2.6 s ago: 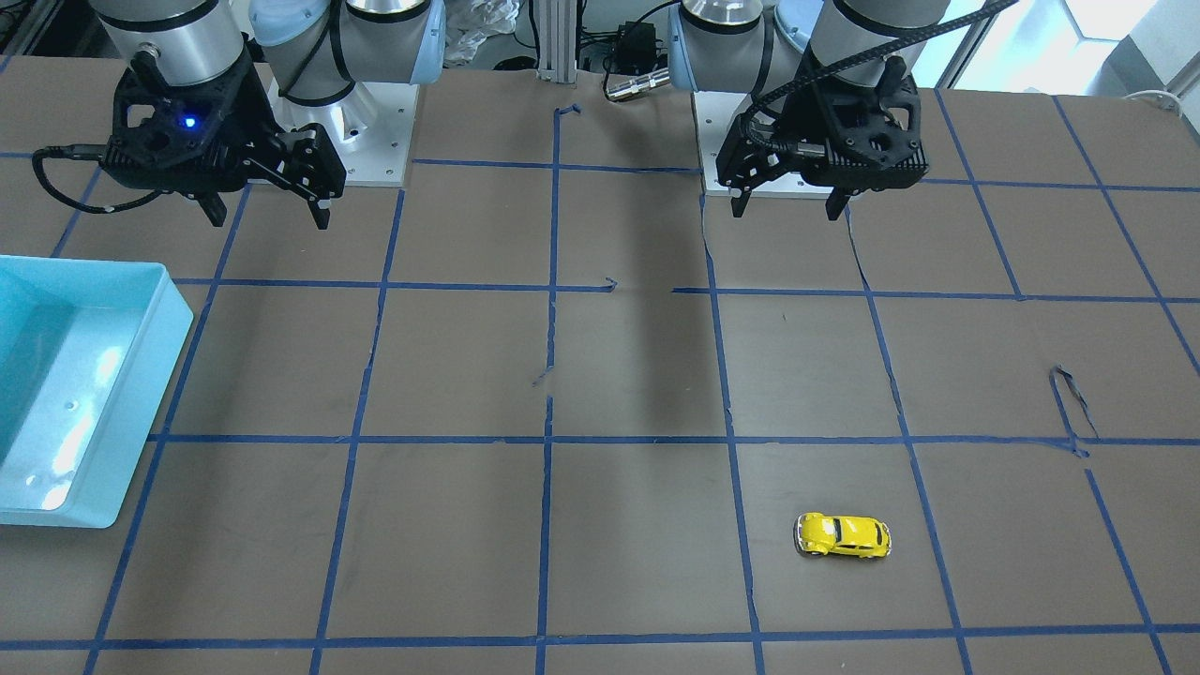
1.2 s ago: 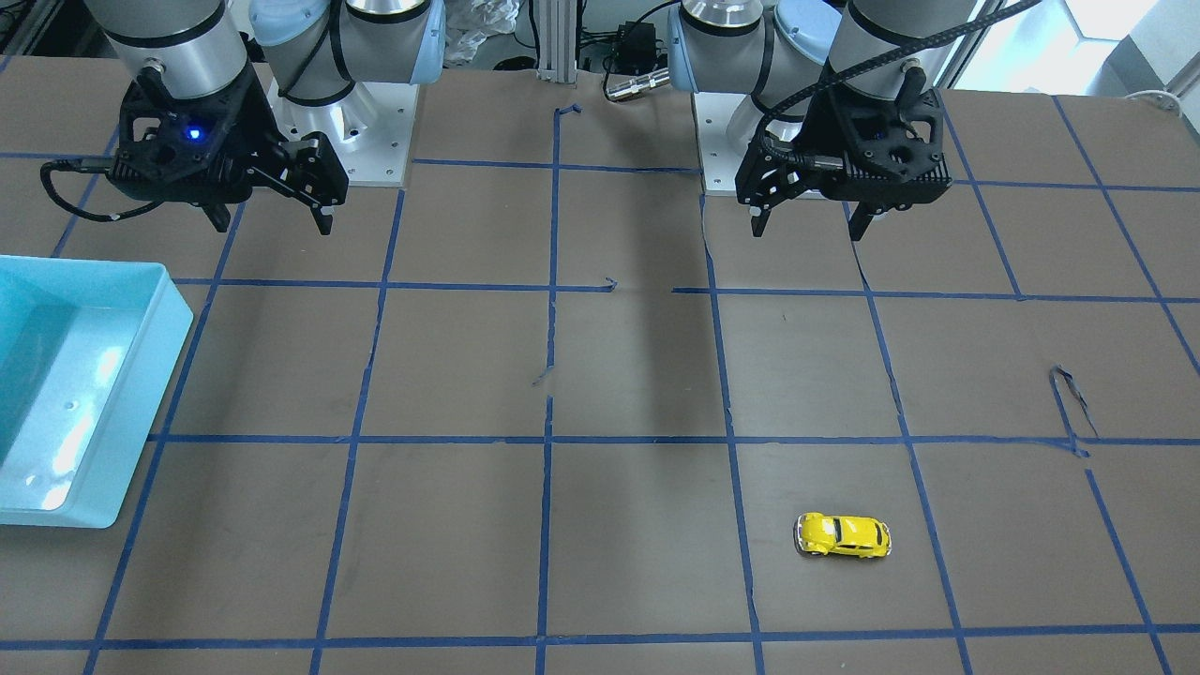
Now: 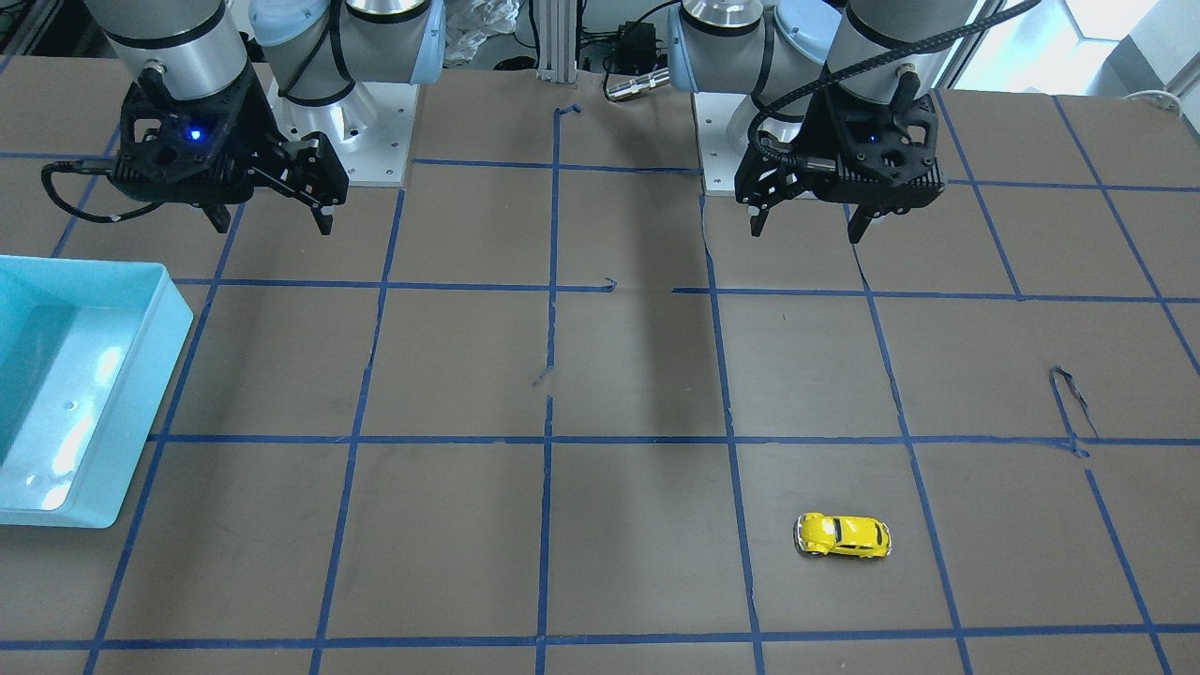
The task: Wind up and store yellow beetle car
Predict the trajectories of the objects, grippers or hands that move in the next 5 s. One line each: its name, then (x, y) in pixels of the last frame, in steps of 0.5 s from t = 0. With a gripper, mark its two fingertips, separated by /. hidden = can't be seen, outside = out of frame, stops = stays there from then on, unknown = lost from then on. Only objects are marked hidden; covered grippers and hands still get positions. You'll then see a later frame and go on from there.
robot's left gripper: (846, 237)/(758, 232) (847, 238)/(758, 232) (847, 238)/(758, 232) (848, 238)/(759, 232) (852, 296)/(765, 266) (844, 399)/(787, 337) (842, 498)/(822, 424) (843, 560)/(844, 485) (840, 570)/(843, 498) (846, 566)/(847, 502) (852, 553)/(851, 497)
robot's right gripper: (325, 228)/(232, 227) (326, 228)/(232, 227) (326, 229)/(233, 228) (340, 234)/(249, 234) stops

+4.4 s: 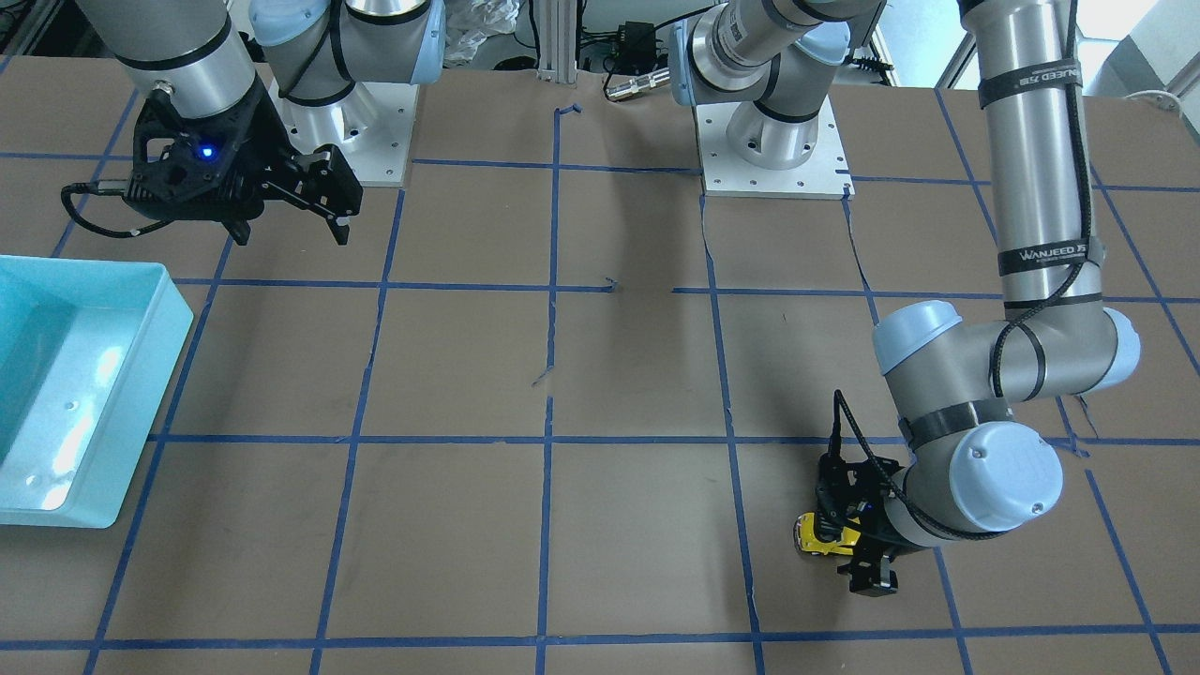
yellow beetle toy car: (844, 536) (844, 535) (844, 534) (845, 534) (846, 535) (849, 536) (855, 536) (869, 534) (884, 533) (899, 531) (911, 529)
robot's left gripper: (845, 568)/(846, 502) (850, 554)/(850, 498) (853, 551)/(852, 501) (852, 547)/(851, 513) (855, 550)/(851, 516) (856, 552)/(851, 517) (862, 550)/(857, 516) (877, 547)/(871, 514) (894, 545)/(887, 511) (908, 544)/(901, 510) (919, 543)/(912, 509)

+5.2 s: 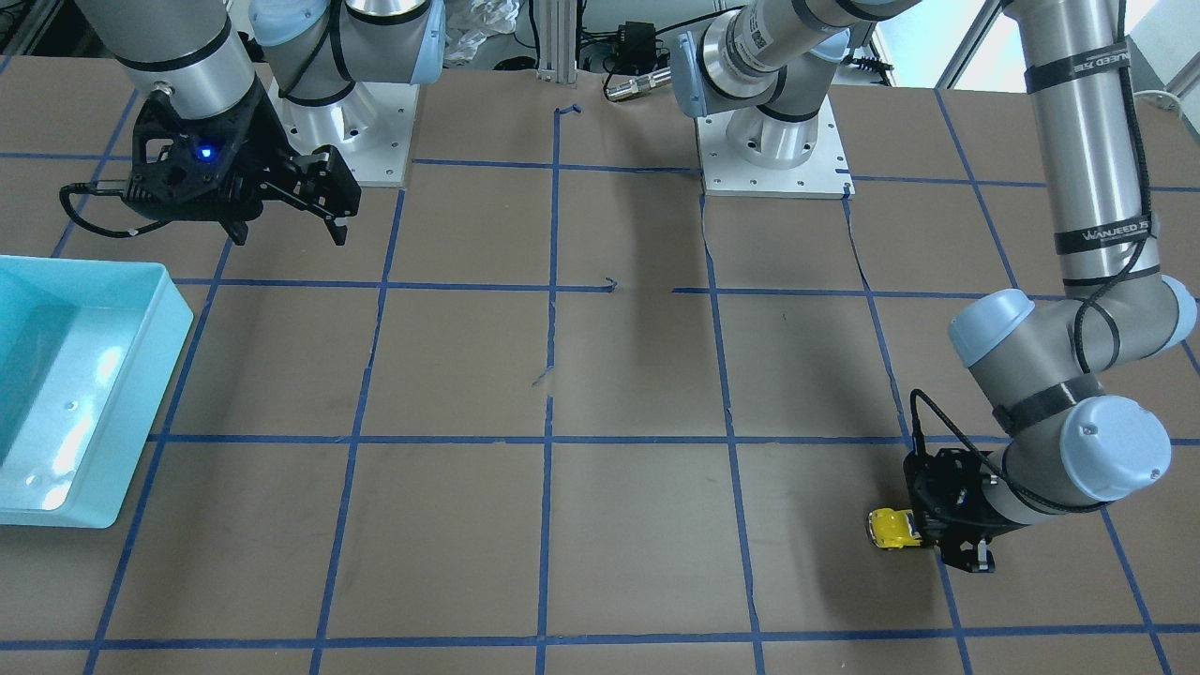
yellow beetle toy car: (915, 529) (919, 529) (923, 529) (933, 528) (933, 527) (887, 525) (841, 524) (633, 522) (358, 522) (235, 525) (161, 527)
robot's left gripper: (924, 542)/(917, 509) (928, 541)/(922, 508) (930, 543)/(925, 509) (938, 543)/(932, 509) (952, 540)/(945, 507) (953, 540)/(946, 506) (965, 557)/(949, 490) (965, 556)/(949, 489) (952, 551)/(928, 482) (934, 513)/(870, 452) (931, 413)/(842, 381)
robot's right gripper: (340, 238)/(249, 238) (340, 239)/(249, 239) (339, 238)/(248, 238) (339, 238)/(248, 238) (336, 240)/(245, 240) (335, 240)/(245, 240) (335, 240)/(244, 240) (332, 244)/(240, 244) (329, 250)/(237, 249) (327, 251)/(234, 251) (324, 255)/(230, 259)

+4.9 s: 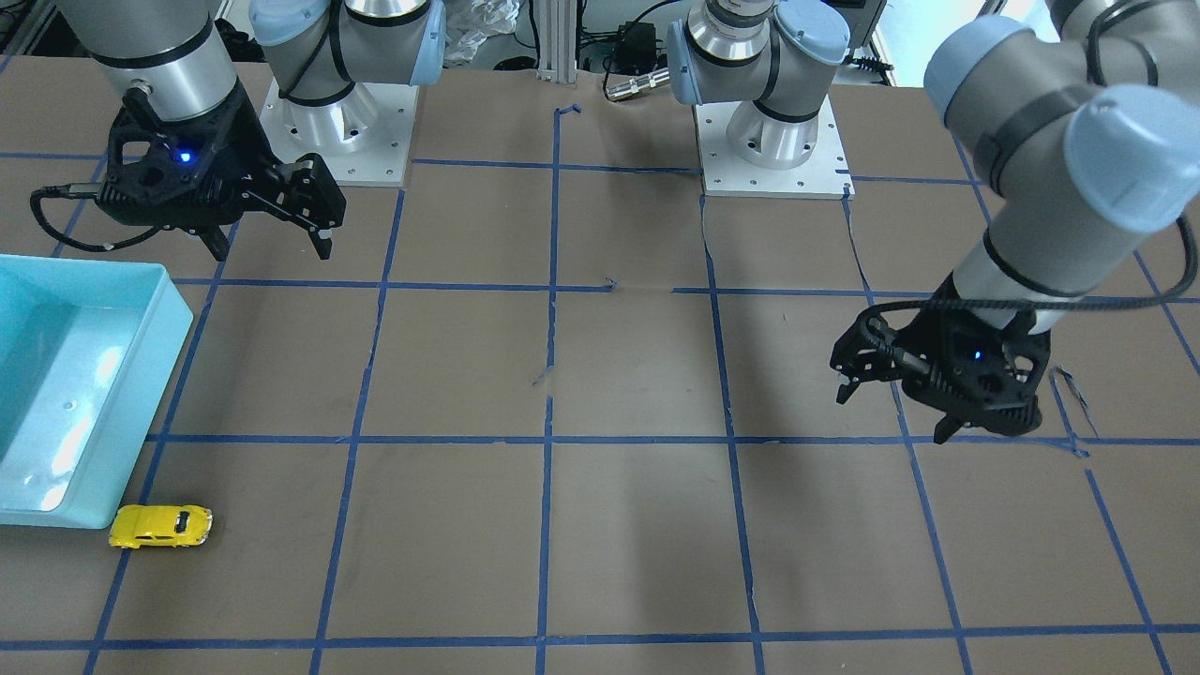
yellow beetle toy car: (161, 527) (161, 527) (161, 527) (161, 527) (161, 527) (161, 527) (163, 524) (164, 522) (159, 522) (161, 500) (134, 468)
robot's left gripper: (931, 433)/(844, 397) (926, 295)/(833, 273) (874, 262)/(782, 247) (882, 253)/(788, 240) (891, 253)/(796, 242) (897, 256)/(801, 245) stops
robot's right gripper: (325, 253)/(231, 256) (308, 313)/(214, 333) (249, 369)/(164, 417) (205, 416)/(141, 483) (188, 459)/(138, 530) (187, 478)/(140, 549) (195, 481)/(152, 550) (188, 497)/(162, 539) (177, 504)/(155, 539) (196, 501)/(175, 537) (134, 433)/(110, 473)

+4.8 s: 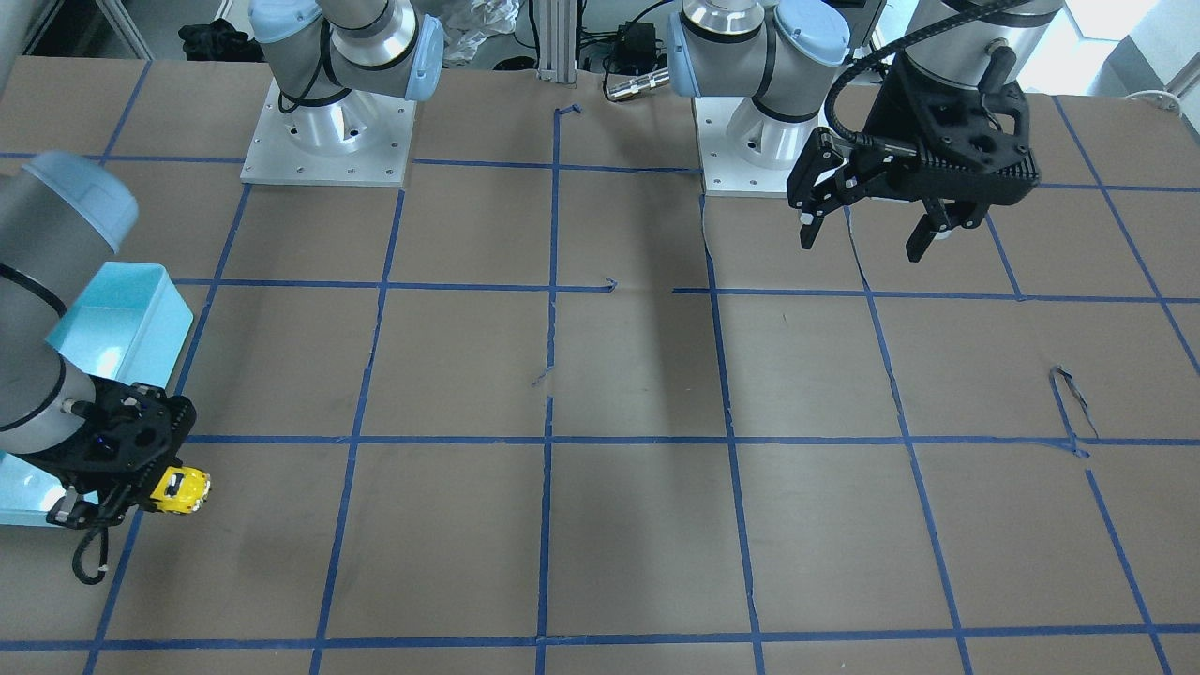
yellow beetle toy car: (161, 487) (97, 441) (33, 395) (19, 382) (49, 398) (69, 410) stops
robot's right gripper: (175, 468)/(153, 506) (46, 395)/(22, 436) outside (35, 364)/(16, 398) (71, 369)/(54, 401) (59, 352)/(21, 413) (8, 308)/outside (43, 249)/outside (117, 246)/(19, 244) (264, 251)/(170, 242) (320, 236)/(228, 225)

